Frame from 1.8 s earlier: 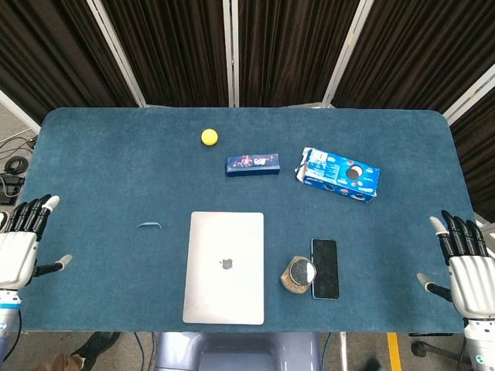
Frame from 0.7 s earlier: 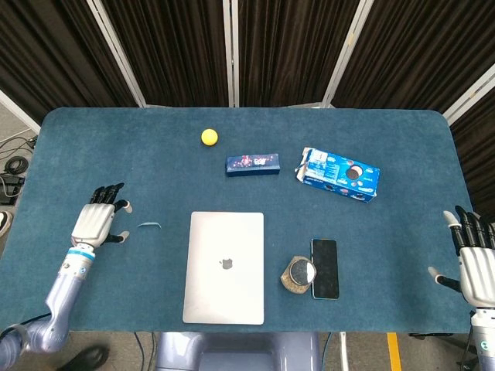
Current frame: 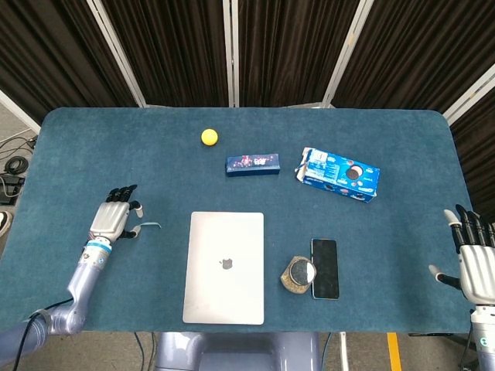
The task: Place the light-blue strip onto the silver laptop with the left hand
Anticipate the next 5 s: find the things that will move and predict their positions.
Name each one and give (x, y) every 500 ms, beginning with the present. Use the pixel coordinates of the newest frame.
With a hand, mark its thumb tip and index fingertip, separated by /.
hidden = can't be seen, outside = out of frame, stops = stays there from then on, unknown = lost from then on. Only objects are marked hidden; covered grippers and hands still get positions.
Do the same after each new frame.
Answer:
light-blue strip: (149, 224) (149, 225) (152, 226) (174, 228) (204, 239) (217, 249) (221, 248) stops
left robot hand: (138, 227)/(141, 216) (141, 225)/(142, 218) (146, 223)/(147, 220) (170, 221)/(172, 218) (205, 228)/(210, 225) (217, 238)/(230, 228) (194, 229)/(224, 190) (119, 213)/(122, 157) (80, 229)/(68, 170) (73, 232)/(60, 172) (73, 230)/(61, 170)
right robot hand: (431, 267)/(445, 211) (431, 266)/(446, 211) (431, 266)/(447, 210) (433, 266)/(450, 210) (437, 265)/(456, 209) (438, 264)/(457, 208) (435, 262)/(451, 209) (424, 250)/(430, 205) (370, 232)/(354, 203) (284, 238)/(266, 225) (243, 251)/(231, 241)

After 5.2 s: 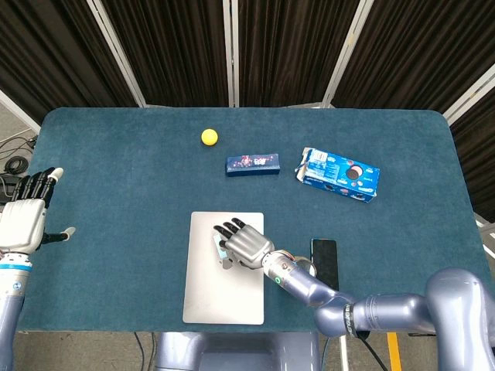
right robot hand: (230, 257)/(221, 247) (225, 266)/(217, 253) (225, 267)/(217, 256) (225, 267)/(219, 256) (225, 267)/(218, 257) (225, 267)/(217, 254) (225, 267)/(220, 257) (225, 267)/(219, 254) (226, 267)/(222, 255) (241, 255)/(231, 239) (302, 238)/(290, 204)

